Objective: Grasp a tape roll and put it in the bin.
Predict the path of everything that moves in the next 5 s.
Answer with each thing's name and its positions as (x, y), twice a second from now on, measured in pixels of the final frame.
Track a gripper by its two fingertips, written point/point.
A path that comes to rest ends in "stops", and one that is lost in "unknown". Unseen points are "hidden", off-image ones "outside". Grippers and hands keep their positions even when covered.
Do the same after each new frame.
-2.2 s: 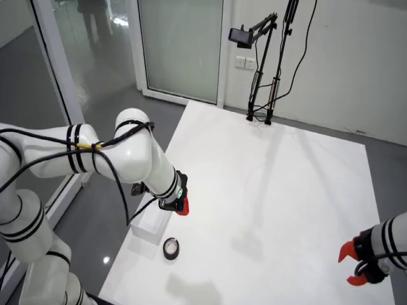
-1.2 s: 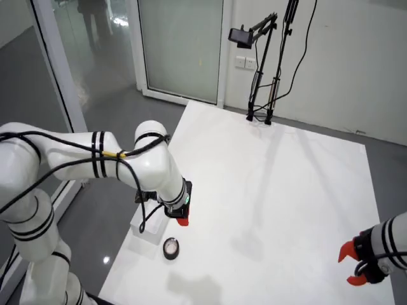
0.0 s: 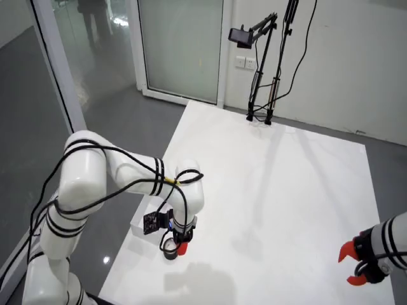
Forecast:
black tape roll: (171, 248) (171, 248) (171, 248) (171, 248) (171, 248) (171, 248) (171, 248) (171, 248) (172, 240) (172, 227) (164, 201)
gripper: (180, 228)/(180, 253) (177, 231)/(178, 255) (173, 233)/(176, 256) (171, 238)/(174, 260) (170, 240)/(173, 262) (170, 242)/(173, 262) (170, 245)/(172, 260) (172, 253)/(172, 254) (175, 253)/(175, 254) (174, 234)/(174, 234) (167, 208)/(167, 209)

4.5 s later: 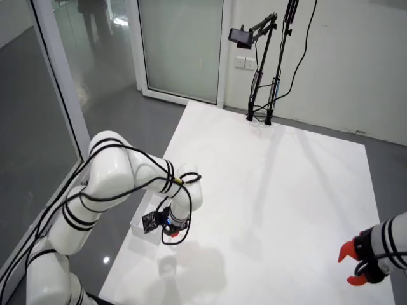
black tape roll: (172, 227) (164, 201) (155, 192) (153, 199) (154, 210) (154, 221) (155, 225) stops
gripper: (174, 234)/(174, 234) (167, 208)/(167, 209) (157, 196)/(157, 196) (156, 203)/(156, 204) (156, 208)/(156, 208) (155, 202)/(159, 217) (159, 210)/(159, 210) (163, 201)/(163, 201) (173, 200)/(173, 200) (183, 212)/(183, 212) (188, 224)/(188, 224)

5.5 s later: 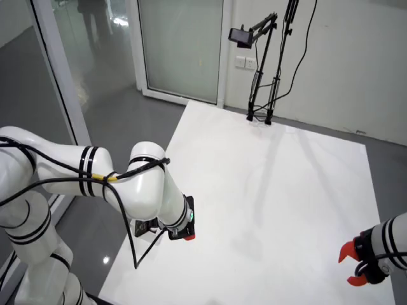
gripper: (188, 233)/(188, 233) (187, 235)/(187, 236) (187, 234)/(187, 234) (186, 230)/(186, 230) (186, 224)/(186, 225) (185, 220)/(185, 220) (185, 218)/(185, 218) (184, 214)/(184, 214) stops

